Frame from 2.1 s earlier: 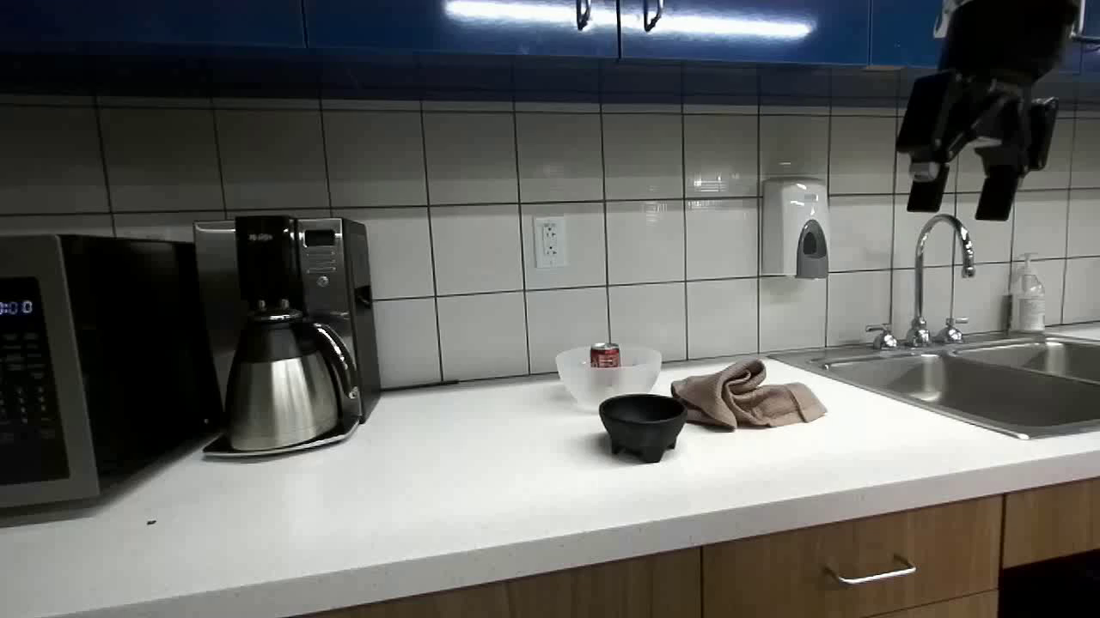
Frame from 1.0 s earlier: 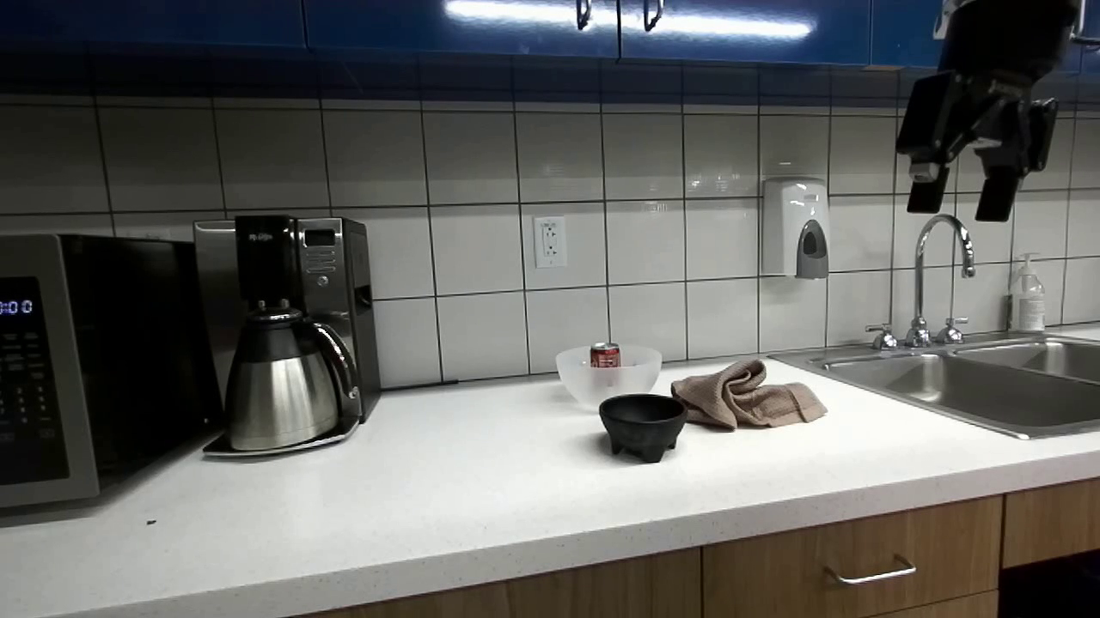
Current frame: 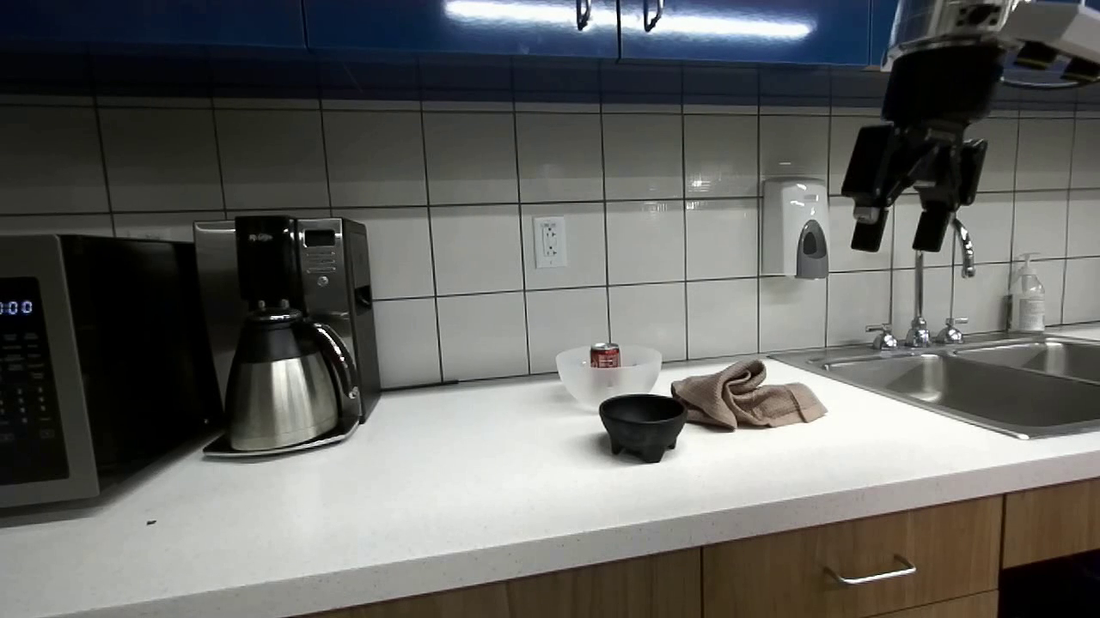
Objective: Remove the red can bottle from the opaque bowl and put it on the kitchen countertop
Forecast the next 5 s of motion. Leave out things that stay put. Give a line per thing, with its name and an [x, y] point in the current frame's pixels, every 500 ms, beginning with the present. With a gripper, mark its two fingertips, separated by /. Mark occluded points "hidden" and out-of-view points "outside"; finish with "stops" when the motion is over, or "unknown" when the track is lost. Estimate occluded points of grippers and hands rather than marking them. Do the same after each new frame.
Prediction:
gripper: [920, 249]/[869, 251] [862, 280]/[815, 290] [812, 299]/[765, 311] [760, 312]/[714, 324] [717, 322]/[672, 332] [685, 328]/[640, 336] [663, 331]/[619, 338] [648, 339]/[605, 345] [639, 350]/[596, 356] [634, 352]/[592, 358] [632, 359]/[590, 365]

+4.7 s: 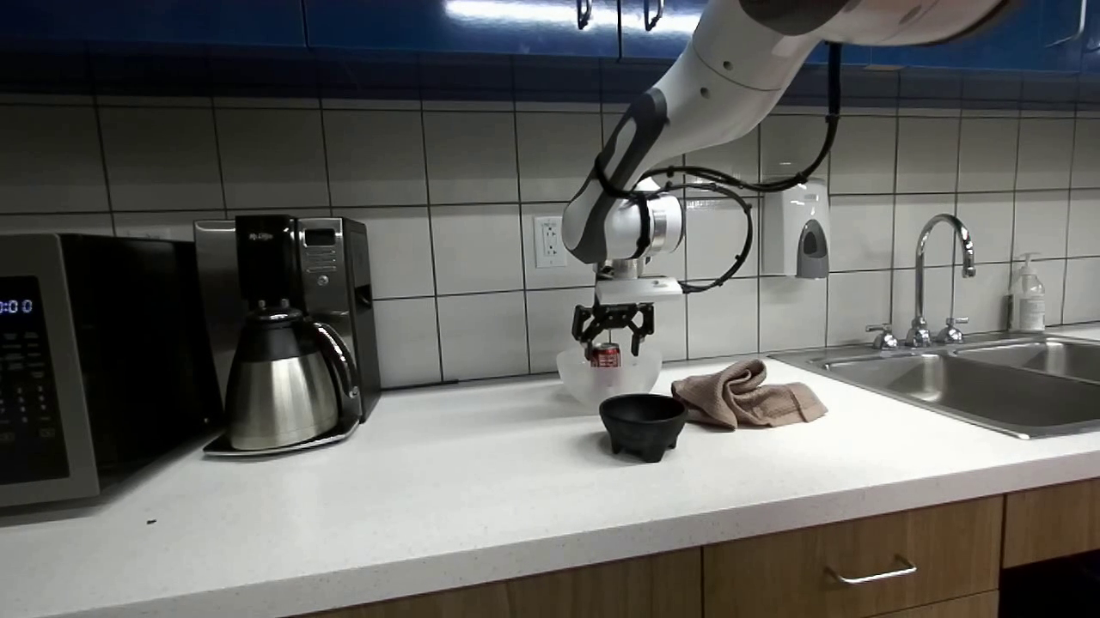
red soda can: [605, 371] [605, 371] [605, 371] [605, 371] [606, 371] [608, 368] [609, 355] [611, 335] [609, 321] [634, 311] [678, 305]
gripper: [633, 354]/[591, 360] [632, 359]/[590, 365] [632, 359]/[590, 365] [632, 360]/[590, 365] [624, 364]/[595, 368] [623, 364]/[595, 368] [624, 349]/[597, 353] [627, 328]/[600, 330] [625, 316]/[597, 318] [641, 301]/[612, 305] [694, 297]/[663, 304]

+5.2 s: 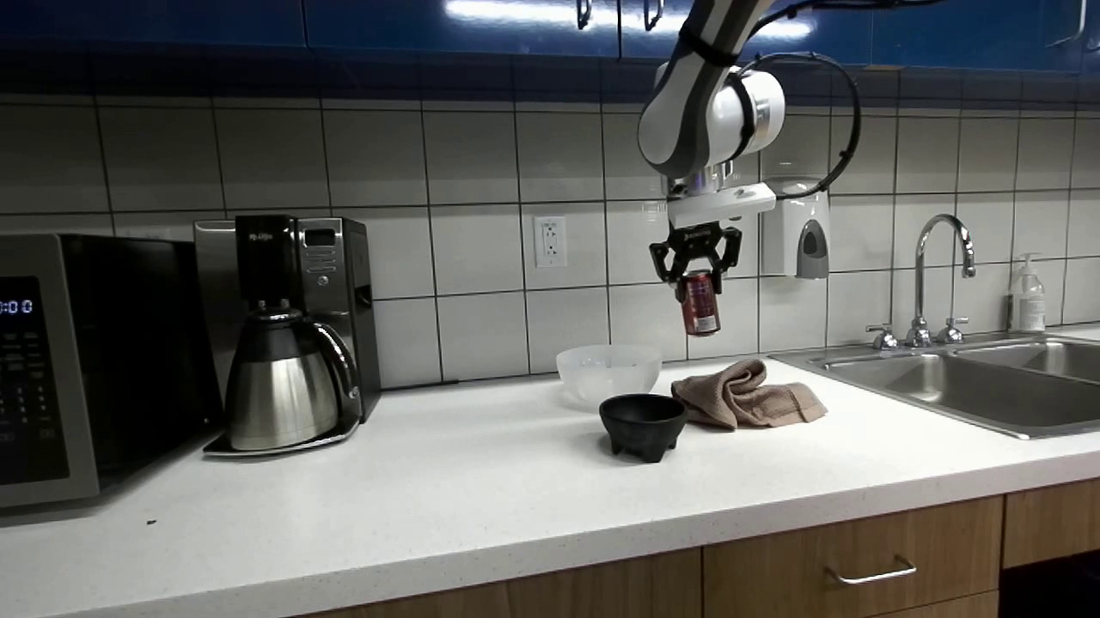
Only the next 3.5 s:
red soda can: [699, 304] [732, 301] [791, 336] [842, 371] [844, 399] [836, 411] stops
gripper: [714, 292]/[682, 300] [748, 287]/[713, 295] [824, 324]/[784, 333] [864, 357]/[820, 365] [867, 389]/[822, 394] [856, 397]/[813, 402] [860, 385]/[797, 392] [854, 329]/[793, 337]

